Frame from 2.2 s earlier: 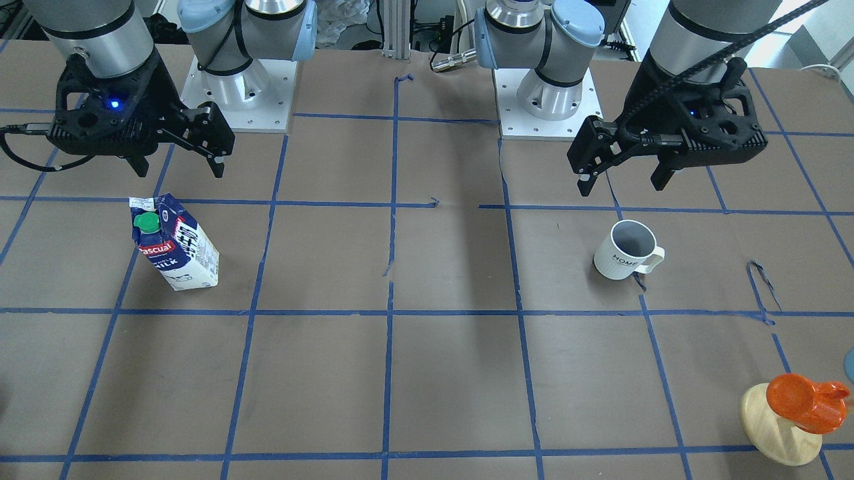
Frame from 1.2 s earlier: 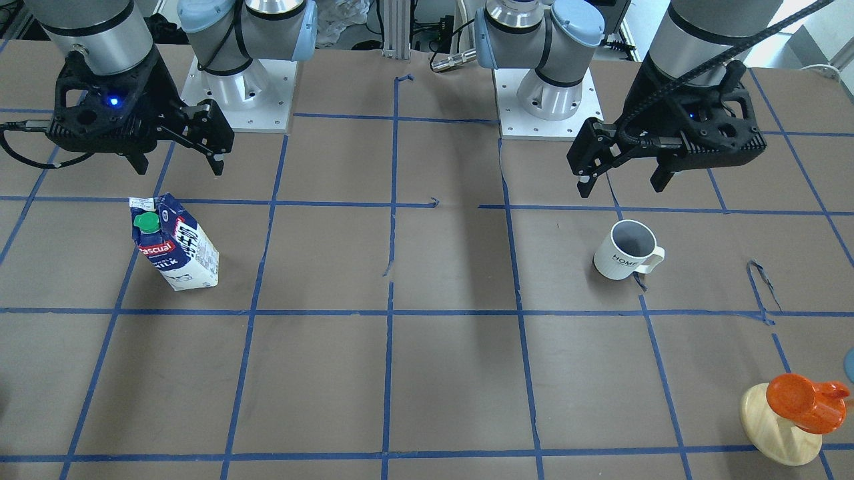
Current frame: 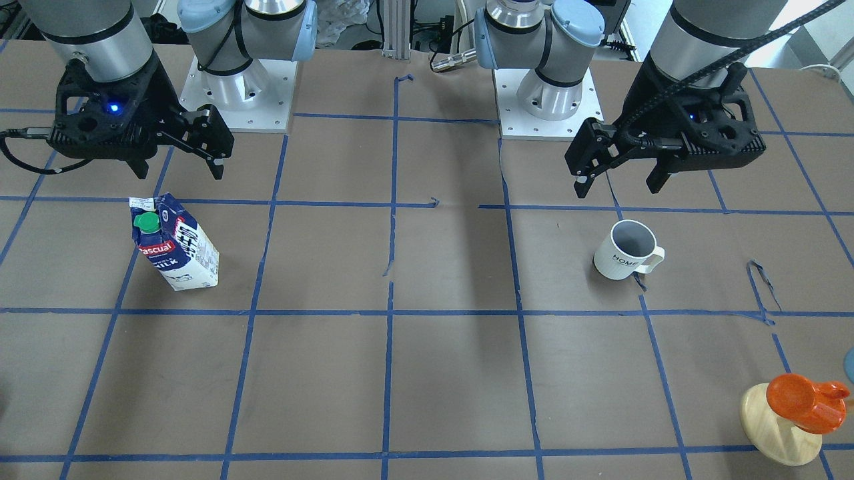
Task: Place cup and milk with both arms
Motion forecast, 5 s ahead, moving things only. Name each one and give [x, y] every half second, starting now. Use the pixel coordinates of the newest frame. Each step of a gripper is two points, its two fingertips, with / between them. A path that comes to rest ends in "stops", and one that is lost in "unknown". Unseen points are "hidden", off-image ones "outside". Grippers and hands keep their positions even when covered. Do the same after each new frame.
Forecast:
robot's left gripper: [648, 189]/[582, 194] [645, 189]/[580, 194] [645, 188]/[579, 193] [643, 189]/[577, 194] [632, 192]/[570, 197] [610, 202]/[555, 207] [601, 235]/[553, 243] [613, 241]/[567, 247] [634, 237]/[588, 241] [622, 238]/[587, 240] [606, 241]/[604, 241]

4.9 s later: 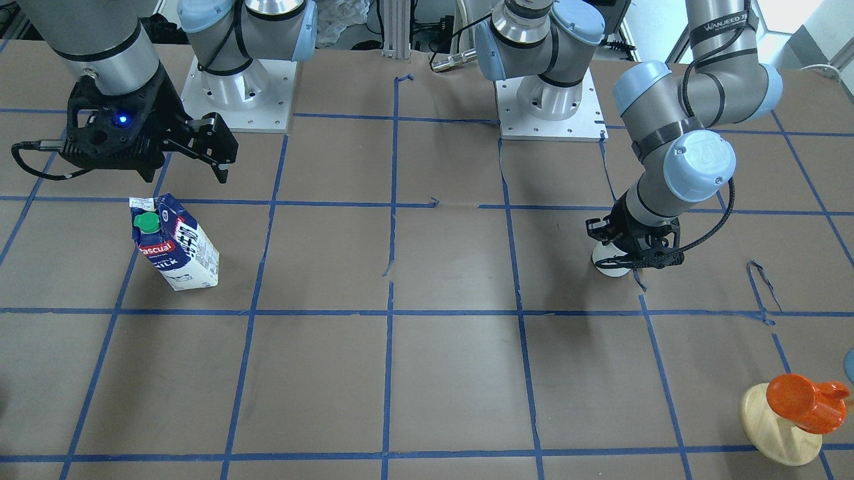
white mug: [624, 249] [606, 255] [587, 260] [562, 266] [516, 276] [470, 285] [436, 284] [407, 279] [392, 276] stops
robot's left gripper: [608, 241]/[601, 241] [607, 242]/[605, 242] [592, 252]/[590, 253] [544, 256]/[542, 256] [481, 273]/[479, 274] [425, 294]/[423, 296] [381, 287]/[380, 288] [375, 284]/[374, 286] [378, 281]/[370, 291] [390, 271]/[361, 303] [428, 261]/[390, 299]
robot's right gripper: [221, 178]/[155, 177] [222, 177]/[155, 176] [221, 178]/[155, 177] [221, 178]/[155, 177] [222, 178]/[156, 177] [222, 178]/[155, 177] [221, 178]/[155, 177] [179, 183]/[111, 182] [123, 216]/[55, 215] [150, 232]/[90, 234] [166, 230]/[108, 234]

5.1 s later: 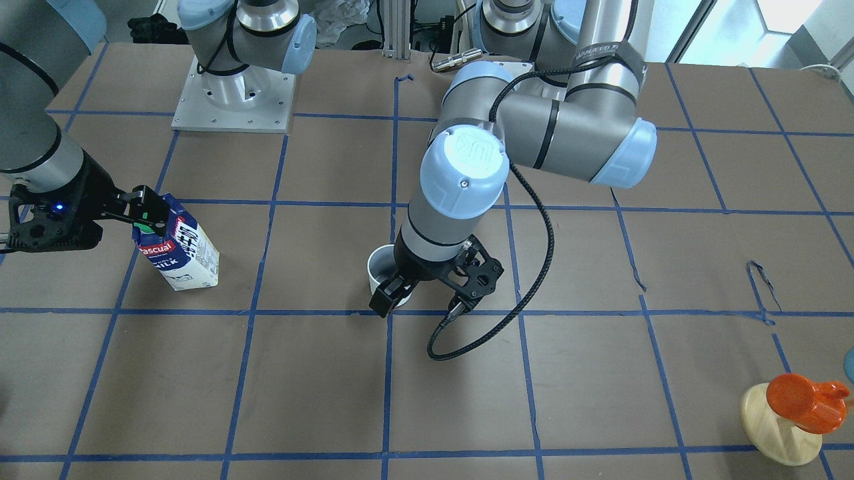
blue and white milk carton: [175, 243] [175, 243] [173, 246] [171, 249] [169, 253] [226, 277] [286, 300] [307, 297] [328, 294] stops
robot's left gripper: [435, 248]/[396, 284] [492, 214]/[443, 241] [573, 206]/[512, 212] [612, 196]/[548, 194] [622, 185]/[556, 184] stops
robot's right gripper: [171, 228]/[113, 233] [177, 226]/[121, 232] [181, 222]/[130, 228] [168, 227]/[147, 230] [167, 234]/[147, 237] [214, 251]/[194, 252] [293, 279]/[274, 279] [327, 280]/[308, 281] [337, 274]/[319, 276] [346, 272]/[320, 274] [352, 268]/[295, 271]

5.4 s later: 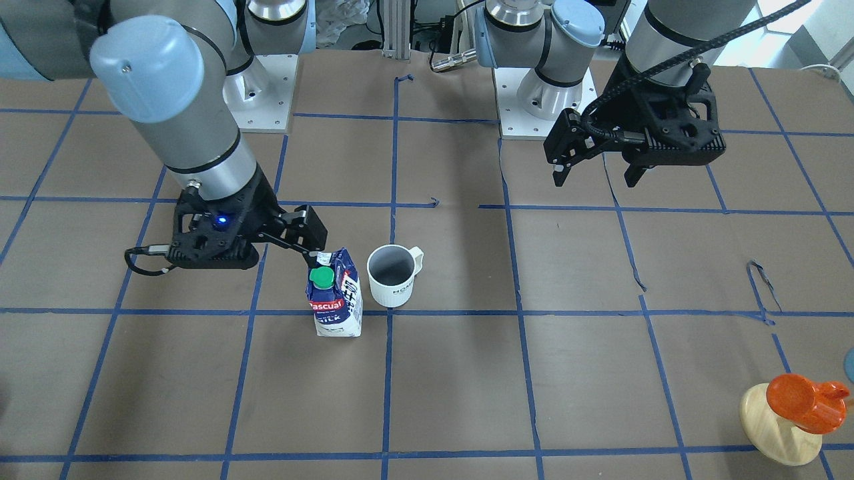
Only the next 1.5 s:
robot's right gripper: [312, 261]/[251, 261] [260, 240]/[195, 236] [253, 204]/[186, 203] [241, 185]/[172, 185]

